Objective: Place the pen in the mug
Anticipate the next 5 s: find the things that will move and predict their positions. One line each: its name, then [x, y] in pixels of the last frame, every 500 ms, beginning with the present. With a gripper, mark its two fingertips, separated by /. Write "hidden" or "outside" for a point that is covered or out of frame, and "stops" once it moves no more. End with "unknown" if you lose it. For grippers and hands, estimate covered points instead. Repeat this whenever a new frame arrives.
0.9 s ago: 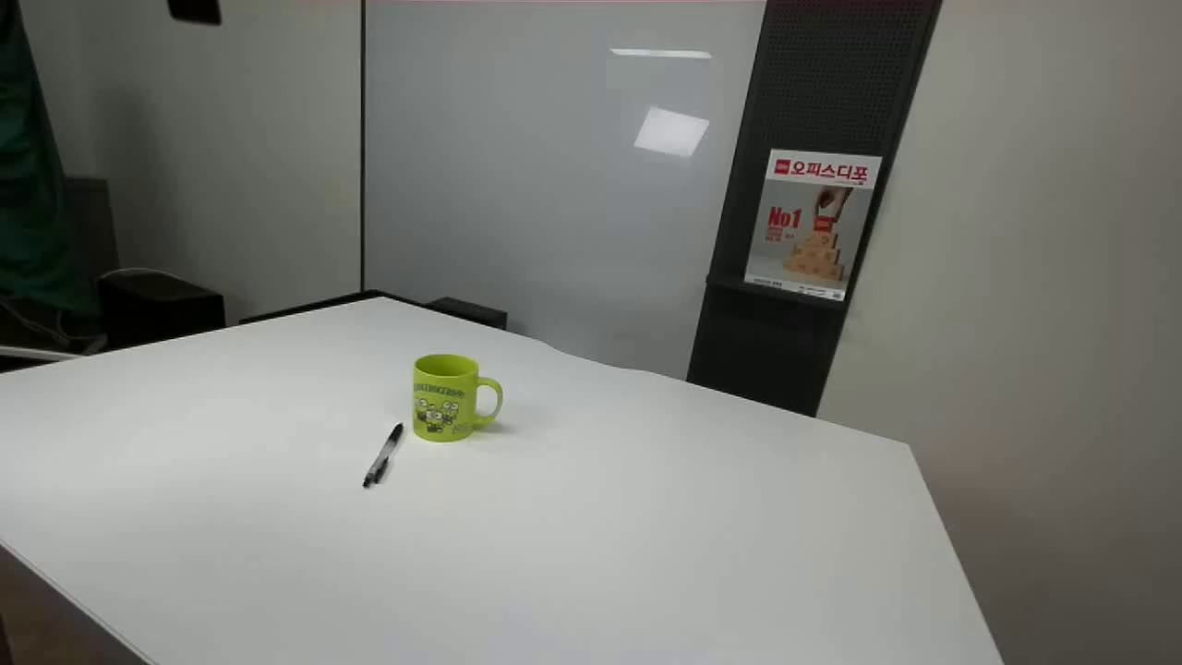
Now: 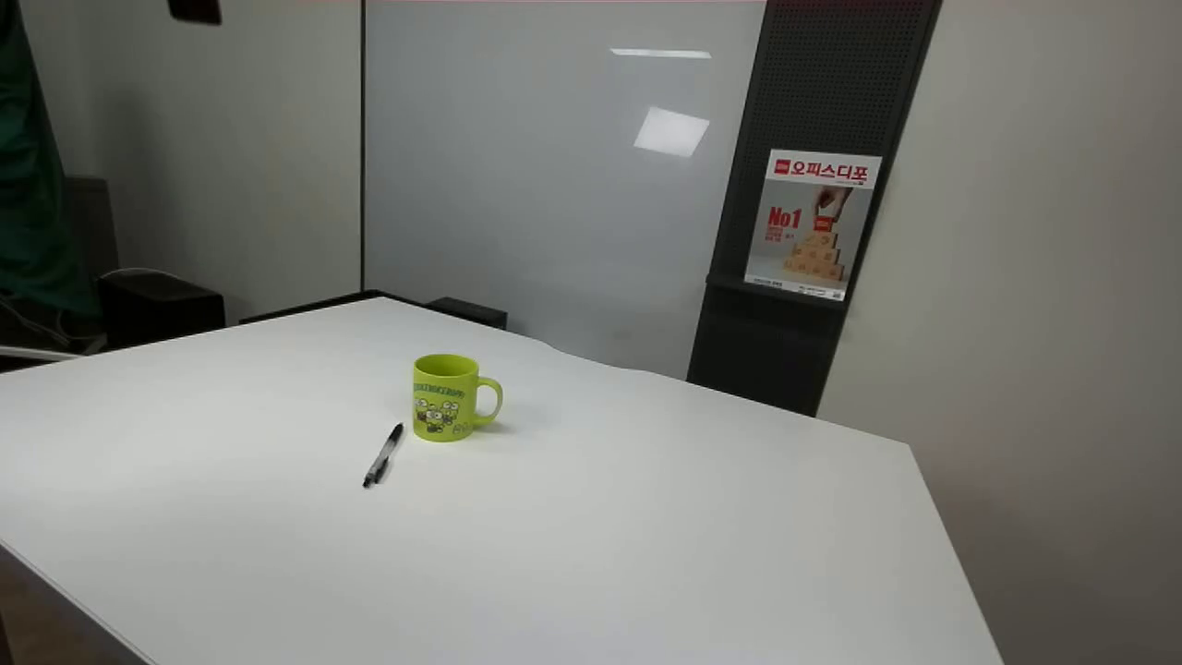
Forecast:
gripper: [199, 14]/outside [264, 10]/outside [400, 156]/[289, 159] [431, 250]/[336, 255] [418, 264]/[327, 266] [420, 317]/[334, 315] [415, 383]/[334, 380] [417, 404]/[340, 403] [413, 410]/[335, 410] [417, 421]/[342, 424] [426, 444]/[355, 447]

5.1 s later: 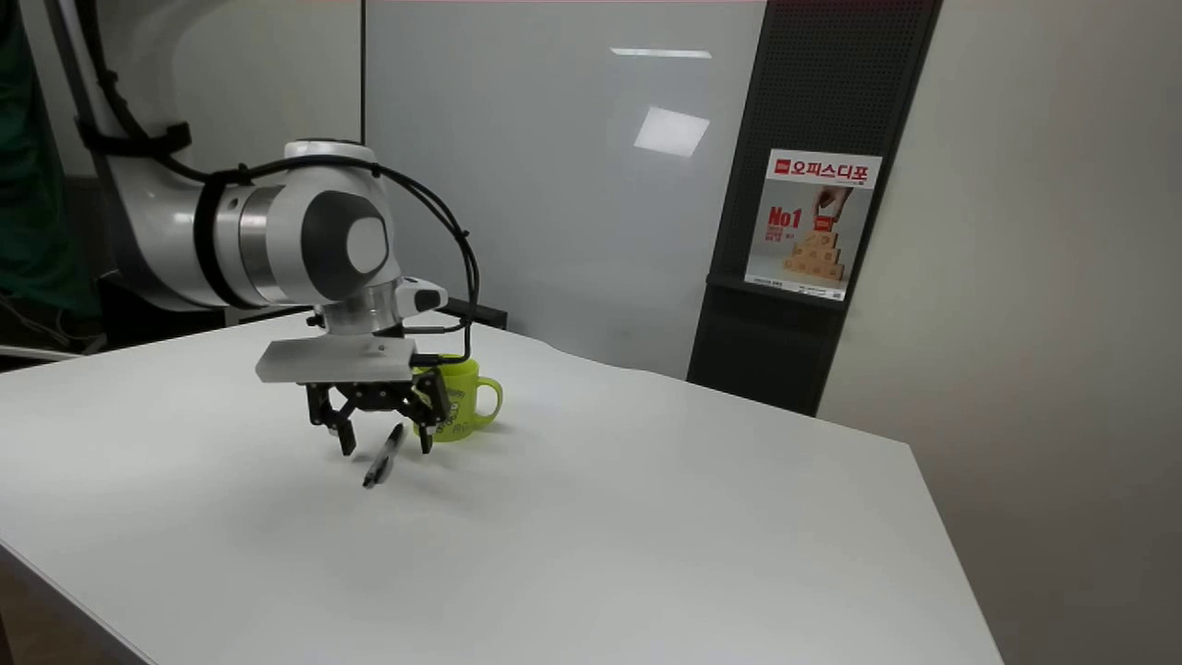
black and white pen: [384, 456] [384, 456] [378, 455] [362, 435] [350, 345] [373, 277] [380, 275] [381, 289] [403, 311] [415, 327] [420, 333]
gripper: [424, 448]/[352, 450] [398, 456]/[353, 456] [383, 449]/[374, 448] [372, 438]/[363, 436] [362, 346]/[352, 344] [383, 275]/[372, 273] [392, 289]/[382, 286] [389, 301]/[379, 297] [414, 327]/[406, 324] [423, 342]/[415, 338] [426, 346]/[418, 343]

